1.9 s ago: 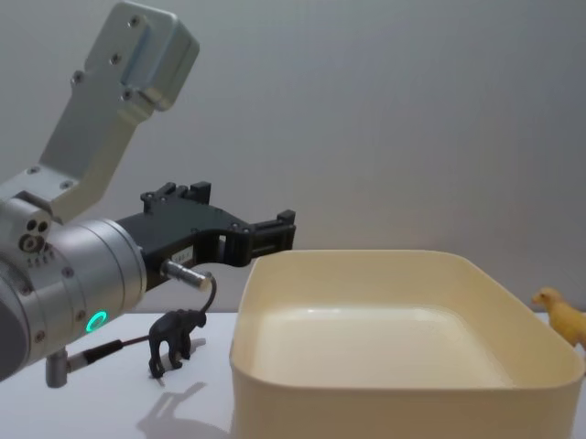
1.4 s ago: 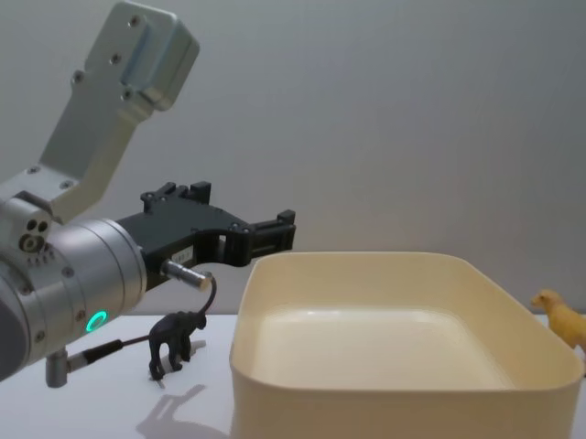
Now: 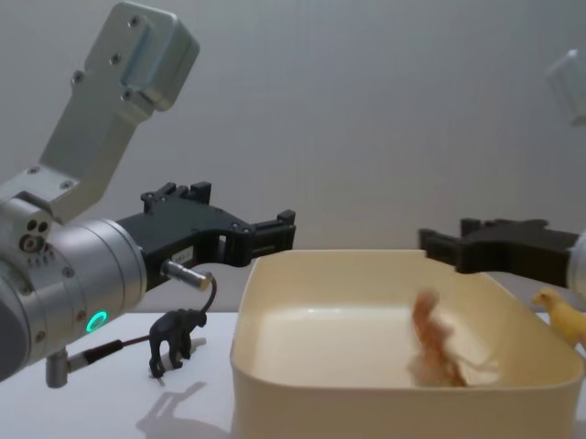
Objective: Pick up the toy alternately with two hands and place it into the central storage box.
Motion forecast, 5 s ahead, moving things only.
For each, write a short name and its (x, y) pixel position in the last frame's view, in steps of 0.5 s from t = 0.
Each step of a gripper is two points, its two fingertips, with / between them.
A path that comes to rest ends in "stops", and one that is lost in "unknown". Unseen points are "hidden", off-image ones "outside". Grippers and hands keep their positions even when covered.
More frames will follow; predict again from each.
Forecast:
orange toy tiger: (436, 343) (407, 364) stops
yellow toy sheep: (568, 324) (568, 324) (568, 324) (568, 324) (568, 324) (568, 324) (568, 324) (569, 316) (571, 309) (583, 273) (584, 194)
right gripper: (423, 240)/(465, 228) (430, 232)/(499, 216) outside outside outside outside (552, 332)/(584, 321) (558, 329)/(584, 319) (564, 326)/(584, 317) (583, 295)/(584, 288) outside

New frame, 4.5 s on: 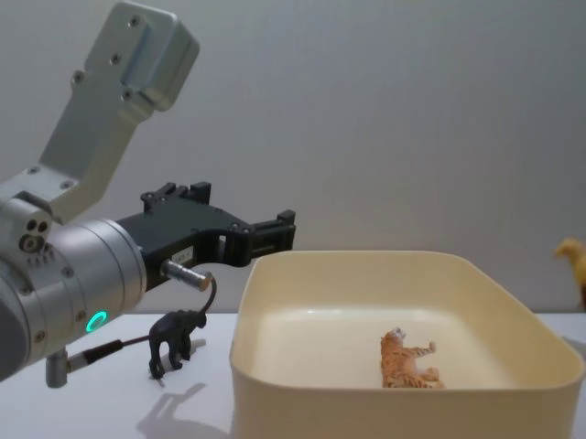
yellow toy sheep: (583, 273) (584, 194) (524, 188) (473, 302) (453, 359) stops
left gripper: (204, 190)/(289, 222) (204, 190)/(289, 222) (204, 190)/(289, 222) (204, 190)/(289, 222) (204, 190)/(289, 222) (207, 186)/(293, 217) (201, 166)/(288, 189) (179, 164)/(262, 179) (163, 205)/(242, 216) (156, 261)/(233, 269) (151, 300)/(221, 308)
right gripper: (583, 295)/(584, 288) outside (499, 206)/(516, 199) (441, 221)/(472, 216) (446, 212)/(487, 208) (500, 185)/(546, 182) (532, 171)/(578, 168) (541, 167)/(584, 164) stops

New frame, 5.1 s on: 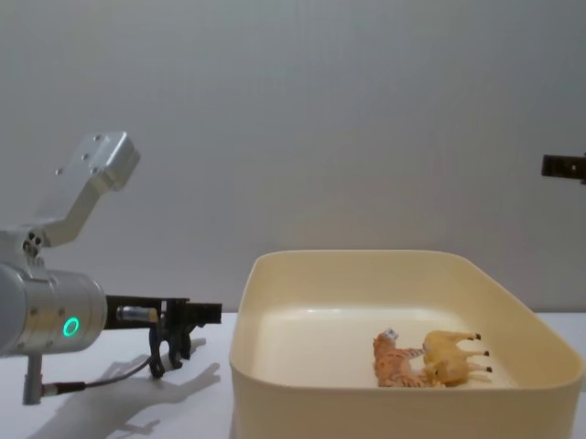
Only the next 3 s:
black toy panther: (175, 338) (175, 338) (175, 323) (175, 308) (201, 233) (239, 177) (285, 170)
left gripper: (150, 306)/(218, 314) (159, 318)/(201, 322) (165, 305)/(196, 308) (171, 292)/(191, 295) (200, 218)/(217, 220) (242, 161)/(255, 165) (295, 156)/(302, 161)

